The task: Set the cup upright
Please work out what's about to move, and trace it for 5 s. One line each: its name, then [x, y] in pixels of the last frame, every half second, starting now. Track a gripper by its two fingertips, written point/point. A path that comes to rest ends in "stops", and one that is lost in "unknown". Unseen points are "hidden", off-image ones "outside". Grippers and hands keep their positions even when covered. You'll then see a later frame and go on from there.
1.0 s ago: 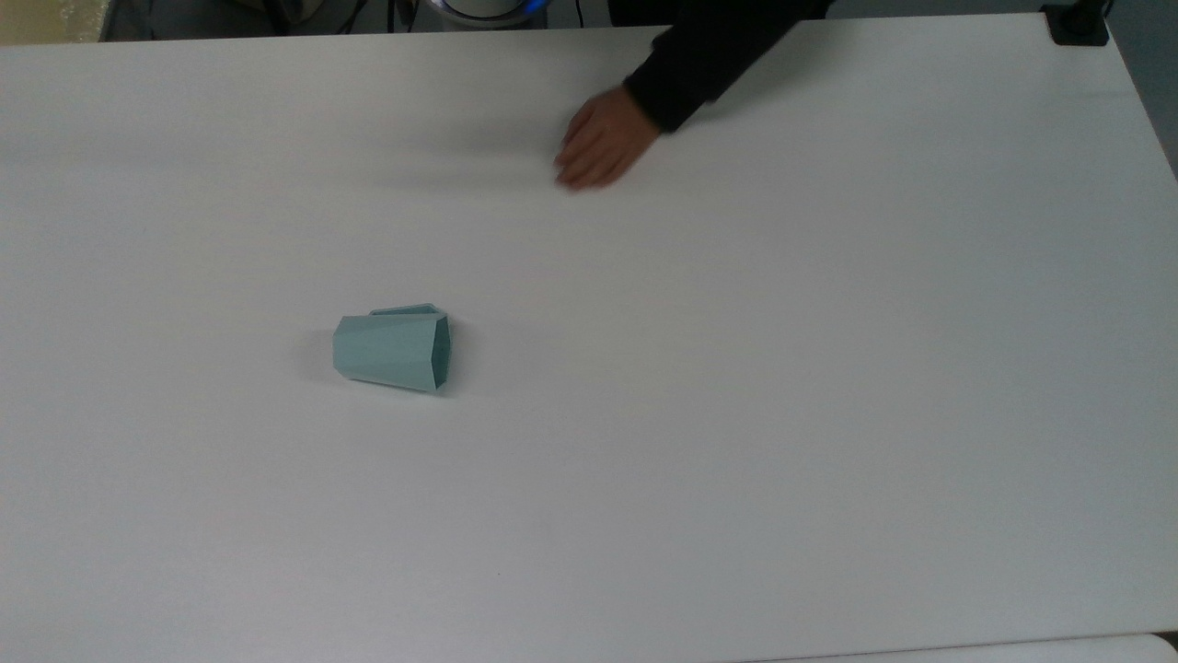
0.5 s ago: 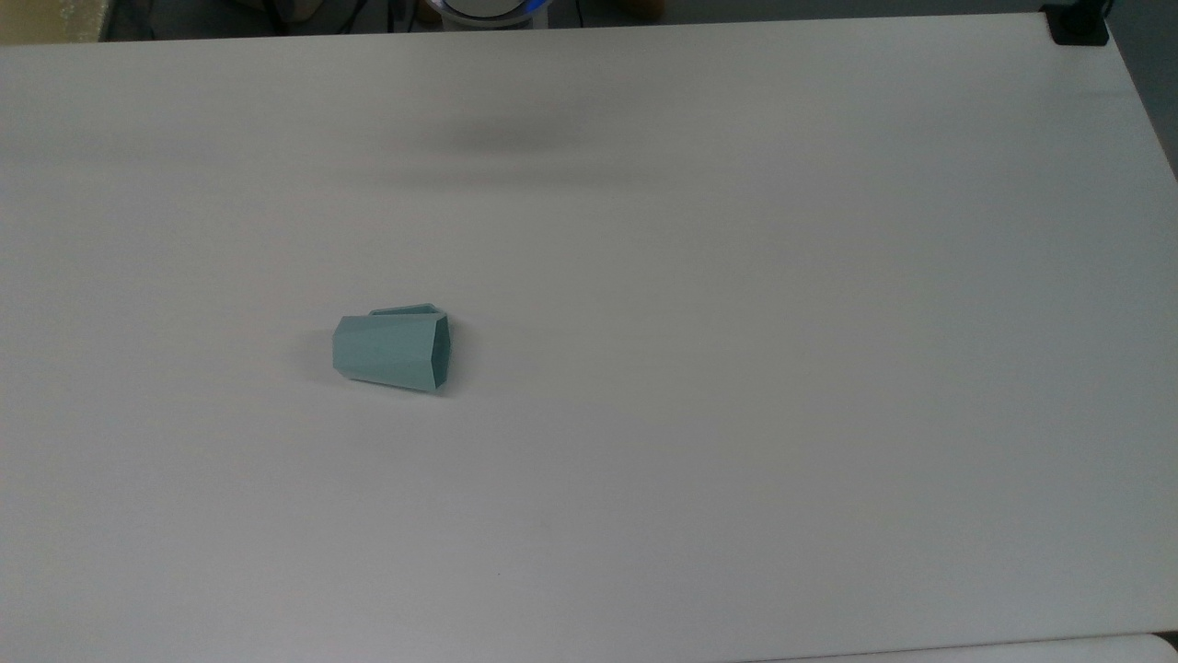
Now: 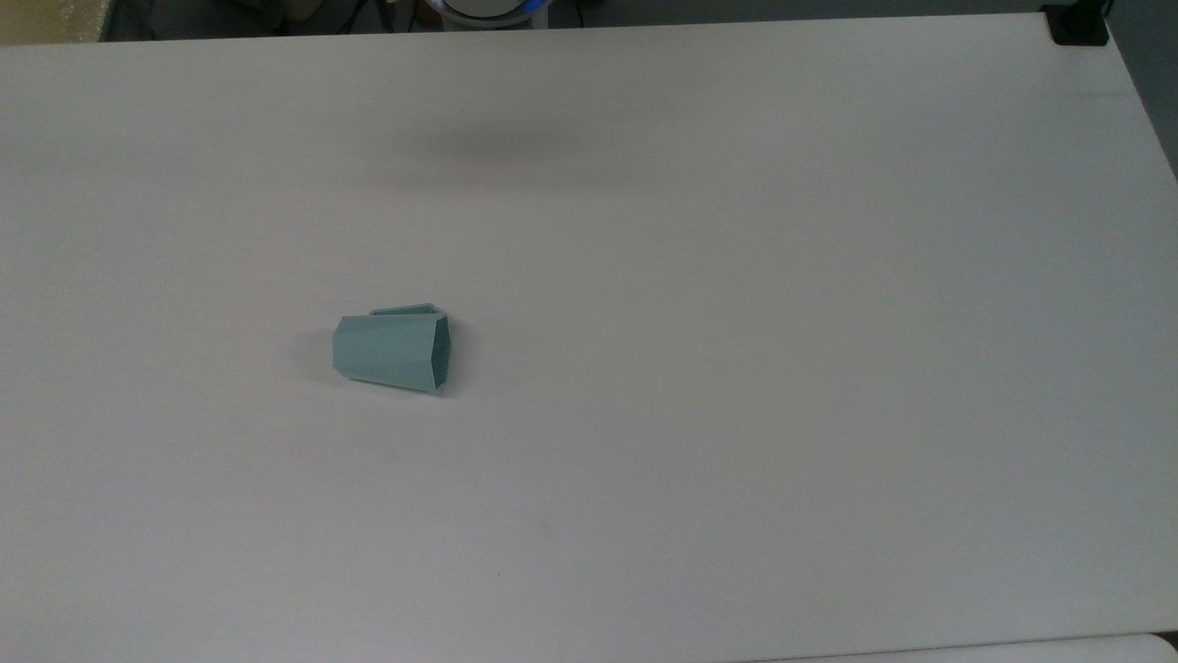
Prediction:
teal faceted cup: [394, 348] [394, 348] [394, 348] [394, 348] [394, 348] [391, 348] [385, 348] [385, 349] [385, 352] [389, 360] [421, 300]
robot gripper: outside [347, 108]/[460, 124] [408, 204]/[503, 242] [428, 261]/[500, 300] [409, 269]/[469, 315] [384, 273]/[441, 322] [374, 283]/[428, 330] [377, 302]/[414, 337] [379, 334]/[388, 342] [381, 338]/[388, 346] [391, 271]/[399, 277]

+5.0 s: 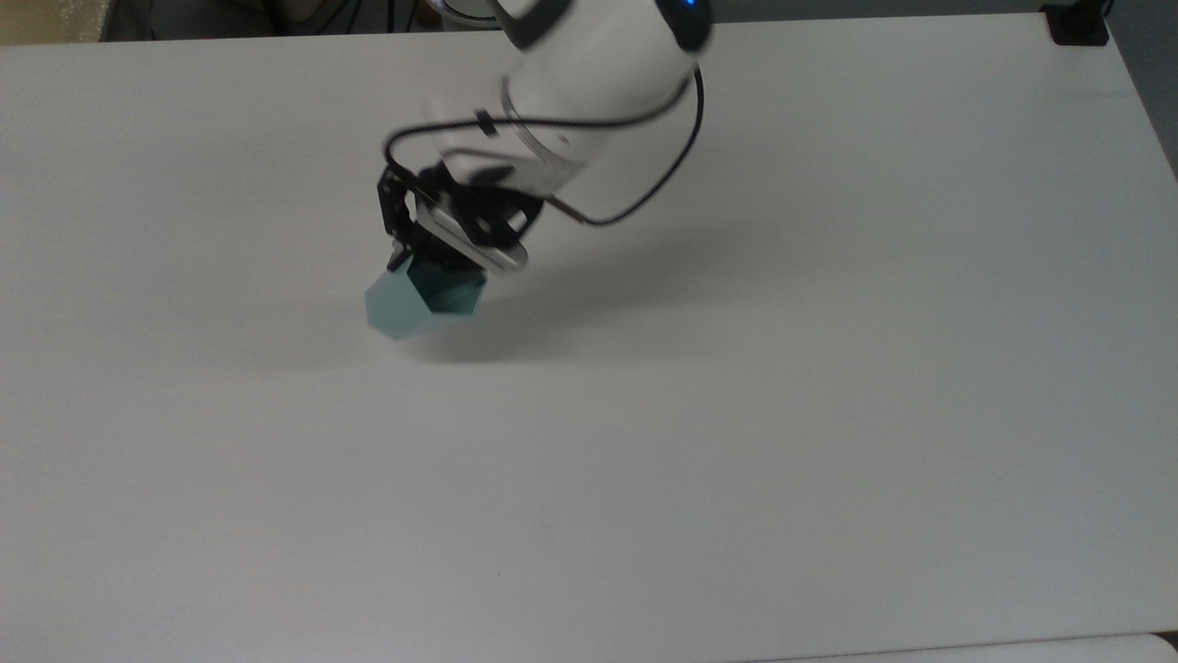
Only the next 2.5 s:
teal faceted cup: [423, 296] [504, 243] [522, 239] [519, 251] stops
robot gripper: [392, 267]/[399, 273] [463, 234]/[473, 234] [480, 232]/[488, 230] [479, 247]/[488, 245] [450, 227]/[502, 241] [376, 125]/[474, 145]

